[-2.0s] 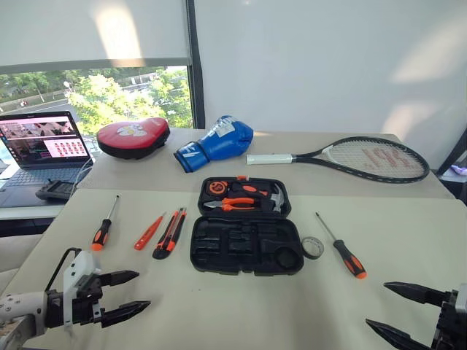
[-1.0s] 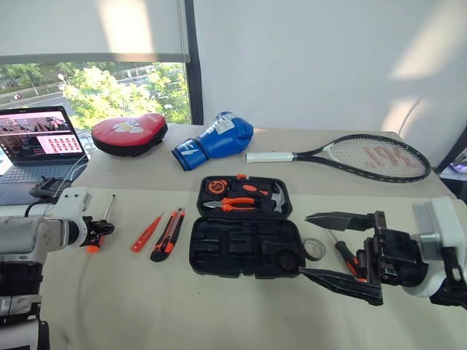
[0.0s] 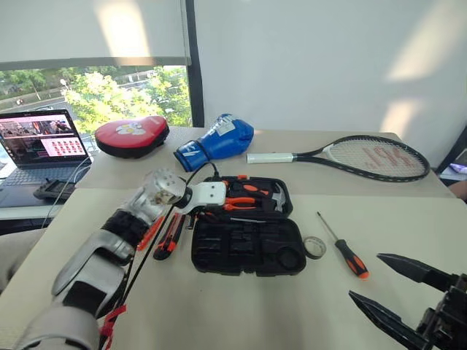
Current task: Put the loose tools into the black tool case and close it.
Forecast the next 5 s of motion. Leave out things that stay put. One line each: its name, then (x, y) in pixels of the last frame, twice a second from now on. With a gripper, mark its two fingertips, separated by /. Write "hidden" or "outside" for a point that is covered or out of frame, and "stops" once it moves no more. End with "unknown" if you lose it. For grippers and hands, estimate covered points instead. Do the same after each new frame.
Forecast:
black tool case: (248, 228) (249, 230) (253, 230) (251, 230) (251, 233) (248, 232) (247, 232) (246, 232) (244, 230) (241, 230) (238, 230)
black and orange flathead screwdriver: (225, 219) (229, 226) (236, 227) (235, 228) (235, 229) (232, 229) (231, 229) (230, 229) (226, 228) (224, 229) (221, 229)
black and orange Phillips screwdriver: (347, 252) (348, 252) (353, 254) (351, 253) (350, 254) (347, 253) (346, 252) (330, 247) (272, 229) (264, 236) (260, 236)
orange voltage tester pen: (149, 233) (149, 233) hidden hidden hidden (148, 237) hidden hidden (145, 237) (142, 239) (140, 239)
orange and black utility knife: (171, 234) (171, 235) (175, 235) (174, 235) (175, 238) (171, 238) (171, 238) (171, 238) (167, 237) (164, 239) (161, 239)
left gripper: (215, 215)/(217, 220) (221, 222)/(222, 229) (231, 223)/(231, 229) (238, 219)/(238, 224) (234, 223)/(235, 228) (216, 216)/(220, 225) (220, 242)/(220, 276) (224, 236)/(228, 272) (192, 222)/(198, 253) (173, 233)/(181, 263) (172, 235)/(179, 265)
right gripper: (377, 255)/(348, 292) (371, 254)/(341, 290) (364, 246)/(337, 283) (359, 219)/(340, 255) (361, 217)/(339, 246) (358, 232)/(335, 250) (355, 249)/(331, 258) (337, 248)/(329, 254) (285, 227)/(281, 236) (275, 229)/(274, 241) (268, 227)/(269, 242)

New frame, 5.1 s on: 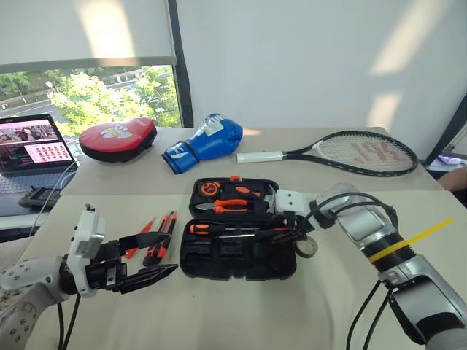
orange voltage tester pen: (140, 239) (140, 239) (140, 239) (138, 239) (139, 239) (139, 239) (139, 238) (139, 235) (155, 234) (235, 238) (231, 242)
left gripper: (171, 236)/(179, 265) (172, 233)/(180, 263) (173, 233)/(181, 261) (176, 233)/(184, 260) (176, 234)/(185, 261) (177, 236)/(186, 262) (164, 236)/(173, 257) (146, 236)/(155, 247) (146, 236)/(153, 241) (217, 238)/(218, 245) (216, 239)/(217, 246)
right gripper: (267, 226)/(269, 242) (264, 221)/(262, 240) (261, 221)/(259, 232) (248, 224)/(247, 227) (248, 228)/(247, 232) (248, 233)/(247, 237) (259, 232)/(256, 245) (276, 225)/(270, 253) (294, 222)/(284, 262) (314, 232)/(301, 272) (325, 241)/(308, 281)

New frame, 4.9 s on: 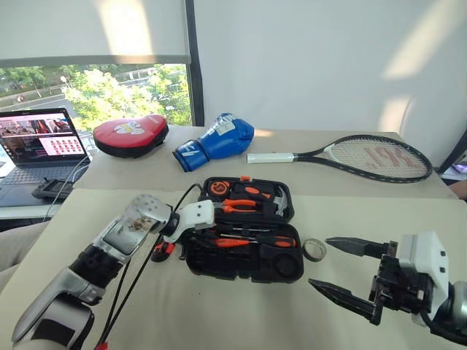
orange voltage tester pen: (233, 242) (226, 241) stops
orange and black utility knife: (169, 236) (169, 236) (169, 236) (171, 236) (171, 236) (171, 238) hidden hidden (175, 236) (197, 233) (218, 230)
left gripper: (217, 239)/(217, 246) (213, 236)/(214, 246) (212, 235)/(213, 246) (218, 217)/(220, 236) (227, 217)/(227, 222) (228, 247)/(228, 252) (225, 242)/(225, 246) (222, 236)/(223, 240) (212, 223)/(213, 228) (211, 226)/(215, 237) (211, 228)/(216, 245)
right gripper: (325, 241)/(308, 280) (327, 245)/(309, 284) (329, 249)/(312, 287) (330, 250)/(312, 289) (329, 245)/(311, 283) (330, 244)/(312, 282) (328, 243)/(311, 281) stops

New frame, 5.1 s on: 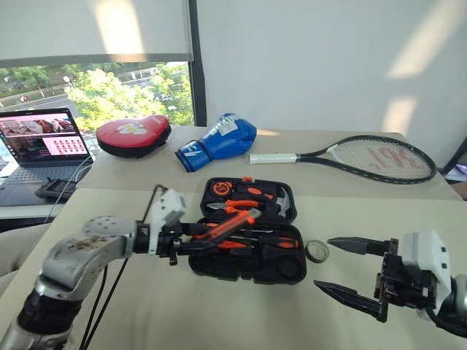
orange and black utility knife: (223, 230) (229, 255) (231, 264) (233, 266) (234, 267) (231, 266) stops
roll of black tape: (317, 252) (315, 250) (315, 250) (317, 251) (317, 252) (313, 249) (314, 249) (311, 251) (290, 263) (287, 266) (286, 267)
left gripper: (211, 229)/(216, 247) (214, 249)/(214, 264) (217, 245)/(216, 263) (224, 238)/(224, 252) (221, 253)/(221, 258) (218, 232)/(222, 253) (217, 237)/(225, 272) (213, 238)/(221, 271) (210, 243)/(217, 279) (200, 244)/(206, 277) (193, 211)/(204, 227)
right gripper: (327, 241)/(313, 281) (335, 247)/(320, 290) (337, 247)/(321, 289) (333, 248)/(318, 288) (331, 251)/(315, 289) (322, 240)/(309, 272) (319, 241)/(311, 259) (312, 251)/(307, 258) (290, 261)/(284, 271) (282, 256)/(278, 271) (279, 224)/(273, 233)

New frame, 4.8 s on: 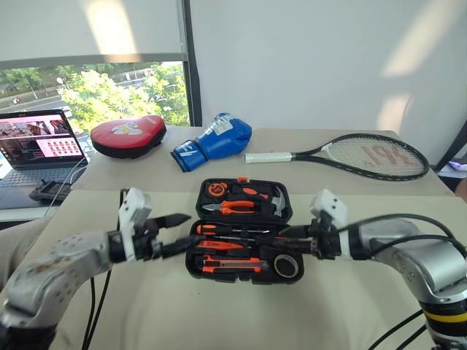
black tool case: (245, 234) (243, 234) (239, 234) (242, 216) (246, 222) (243, 254) (241, 257) (236, 218) (239, 219) (236, 219) (235, 219)
black and orange flathead screwdriver: (228, 231) (226, 231) (222, 231) (224, 222) (228, 222) hidden hidden hidden hidden hidden hidden
black and orange Phillips screwdriver: (261, 242) (260, 242) (256, 241) (258, 232) (260, 233) hidden hidden hidden hidden hidden hidden
orange voltage tester pen: (221, 246) (219, 247) (215, 246) (218, 236) (220, 236) hidden hidden hidden hidden hidden hidden
orange and black utility knife: (231, 265) (229, 266) (225, 266) (228, 253) (230, 254) hidden hidden hidden hidden hidden hidden
roll of black tape: (286, 266) (285, 267) (282, 266) (283, 254) (285, 256) hidden hidden hidden hidden hidden hidden
left gripper: (191, 217)/(205, 237) (196, 202)/(202, 212) (198, 196)/(199, 202) (198, 182)/(197, 200) (192, 195)/(190, 201) (161, 220)/(171, 240) (161, 252)/(162, 255) (167, 249)/(168, 252) (208, 219)/(215, 253) (215, 228)/(227, 258) (213, 230)/(224, 260)
right gripper: (278, 233)/(271, 244) (280, 209)/(275, 215) (281, 200)/(279, 203) (287, 191)/(285, 195) (301, 206)/(300, 209) (323, 259)/(315, 282) (272, 303)/(269, 307) (276, 226)/(274, 231) (280, 236)/(271, 246) (266, 240)/(252, 250) (261, 243)/(247, 249)

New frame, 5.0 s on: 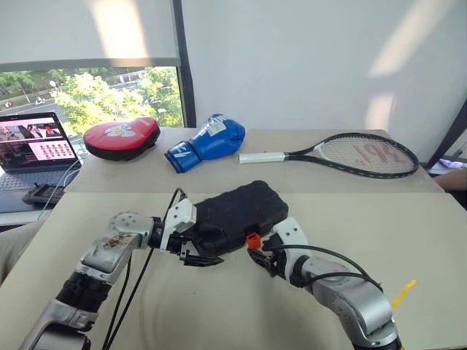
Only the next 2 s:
right gripper: (261, 243)/(247, 249) (254, 244)/(244, 247) (255, 242)/(246, 245) (258, 234)/(244, 244) (253, 236)/(247, 241)

